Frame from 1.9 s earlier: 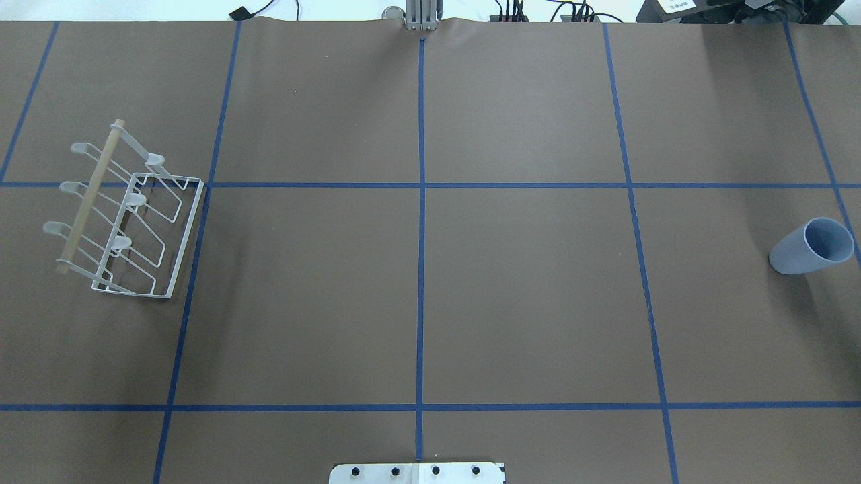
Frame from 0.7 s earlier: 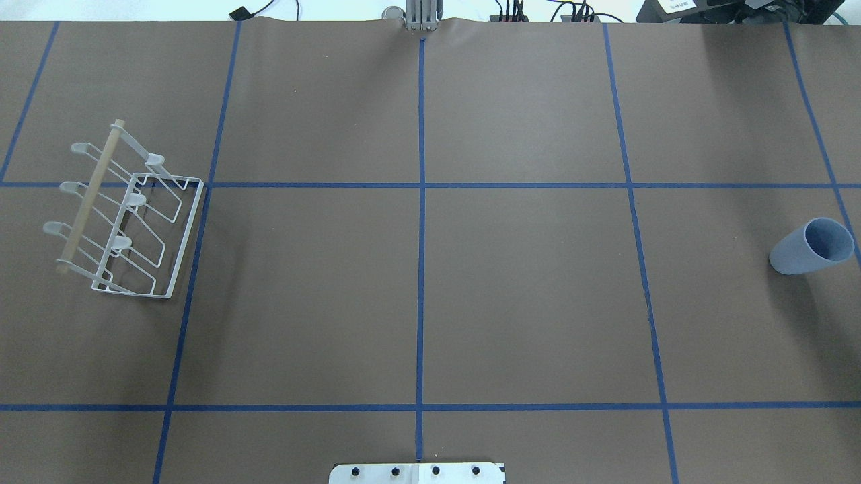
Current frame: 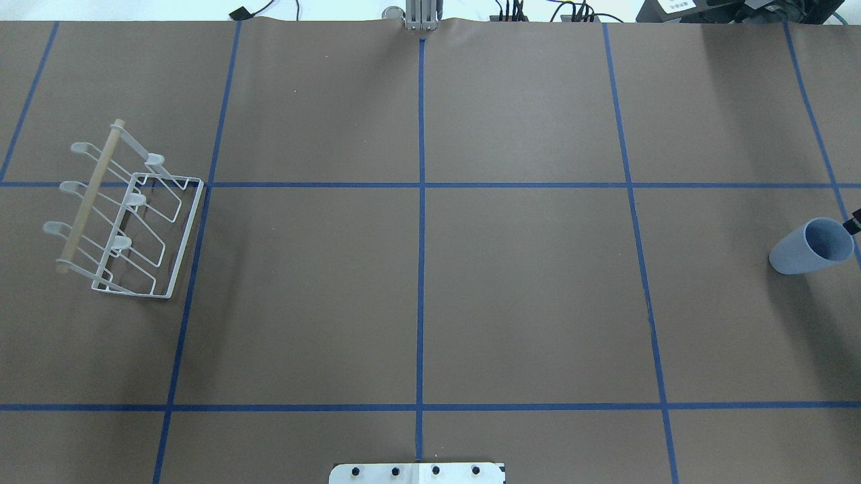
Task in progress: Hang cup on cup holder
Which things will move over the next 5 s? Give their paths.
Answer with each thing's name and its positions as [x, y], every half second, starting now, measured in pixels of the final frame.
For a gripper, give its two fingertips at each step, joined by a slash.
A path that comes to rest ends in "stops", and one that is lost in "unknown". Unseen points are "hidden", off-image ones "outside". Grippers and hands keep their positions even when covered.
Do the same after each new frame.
light blue cup: [811, 246] [811, 246] [812, 247] [799, 244] [752, 199] [689, 145] [619, 131] [556, 171] [501, 210] [500, 221] [511, 228]
robot's left gripper: outside outside outside outside outside outside outside [65, 155]/[94, 137] [207, 147]/[236, 112] [330, 172]/[362, 127] [361, 165]/[393, 112]
robot's right gripper: [859, 227]/outside [844, 246]/outside [840, 247]/outside [831, 238]/[833, 237] [783, 203]/[785, 202] [716, 127]/[718, 127] [644, 136]/[645, 137] [568, 181]/[569, 182] [524, 217]/[524, 218] [513, 231]/[512, 232] [522, 231]/[521, 232]

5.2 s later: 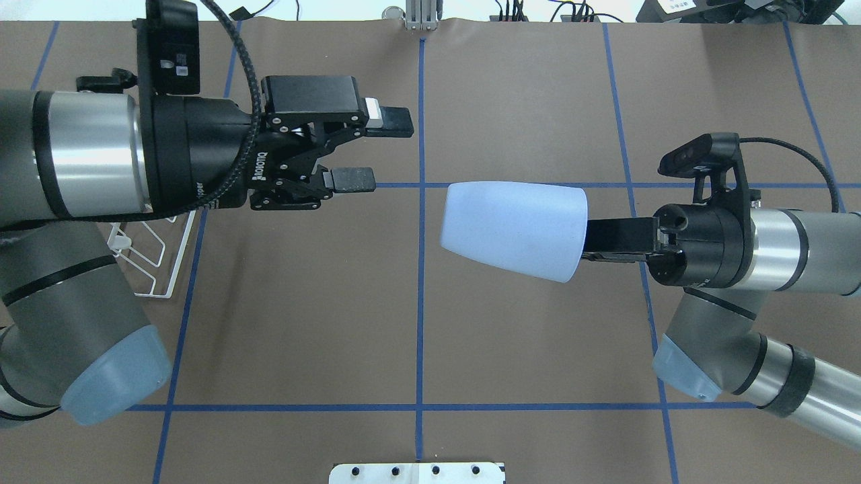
light blue cup: [515, 230] [518, 236] [509, 235] [503, 239] [500, 243] [501, 246] [504, 247] [505, 248] [503, 248] [491, 236] [461, 192]
robot's left gripper: [373, 175]/[406, 123] [398, 206]/[436, 157] [410, 222]/[450, 175] [418, 237]/[459, 193] [427, 252]/[469, 209] [442, 250]/[478, 211] [443, 248]/[477, 210] [445, 247]/[477, 211] [442, 249]/[475, 214] [433, 241]/[466, 206] [406, 197]/[435, 158]
robot's right gripper: [523, 236]/[522, 237] [521, 245]/[519, 246] [510, 242]/[508, 243] [503, 248]/[502, 249] [501, 251]/[500, 252] [501, 254]/[499, 254] [502, 256]/[501, 257] [501, 259]/[500, 260] [513, 249]/[497, 256] [550, 245]/[512, 260] [585, 226]/[555, 242]

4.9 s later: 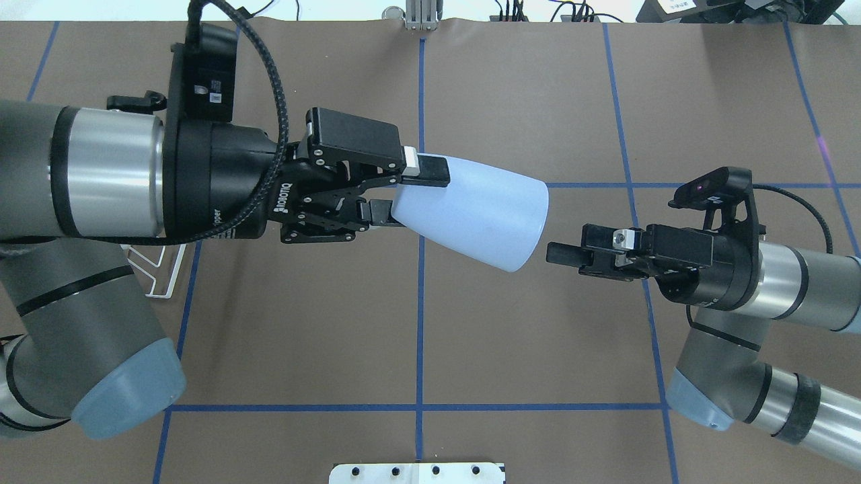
light blue cup: [472, 212] [416, 126] [347, 95] [296, 94] [245, 93] [204, 96] [162, 101] [142, 108] [134, 117] [135, 126] [138, 137]
robot's left gripper: [412, 210]/[442, 173] [360, 125]/[388, 82] [287, 85]/[321, 56] [229, 70]/[268, 53] [195, 74]/[239, 68] [157, 69]/[204, 71] [110, 72]/[157, 82] [99, 76]/[145, 88] [93, 88]/[138, 100] [94, 96]/[139, 107] [99, 104]/[143, 115]
robot's right gripper: [579, 235]/[546, 250] [616, 165]/[595, 184] [668, 62]/[681, 80] [734, 45]/[774, 41] [787, 84]/[836, 68] [812, 130]/outside [826, 160]/outside stops

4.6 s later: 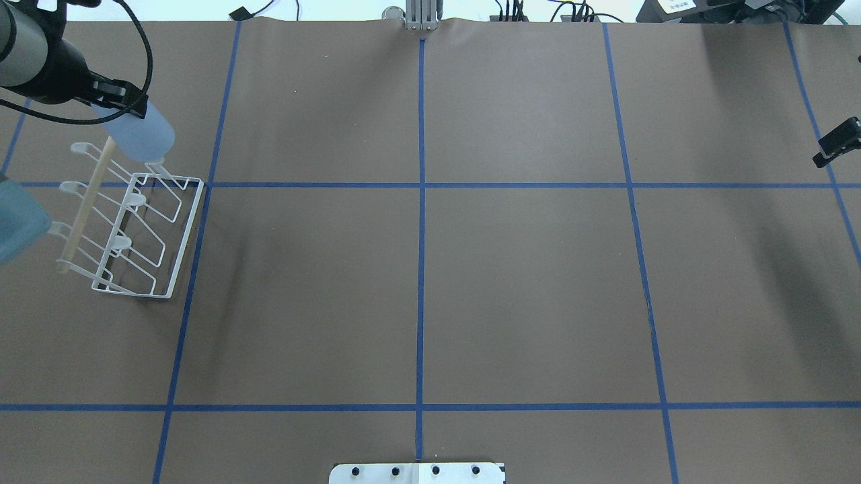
light blue cup: [136, 128] [138, 140] [141, 152] [174, 176] stops
robot's left gripper: [95, 97]/[140, 108] [101, 106]/[145, 117] [106, 122]/[149, 133] [104, 136]/[158, 149] [87, 129]/[147, 143] outside/[47, 127] outside outside outside outside outside
robot's right gripper: [826, 161]/outside [826, 161]/outside [825, 160]/outside [825, 160]/outside [826, 158]/outside [851, 170]/outside outside outside outside outside outside

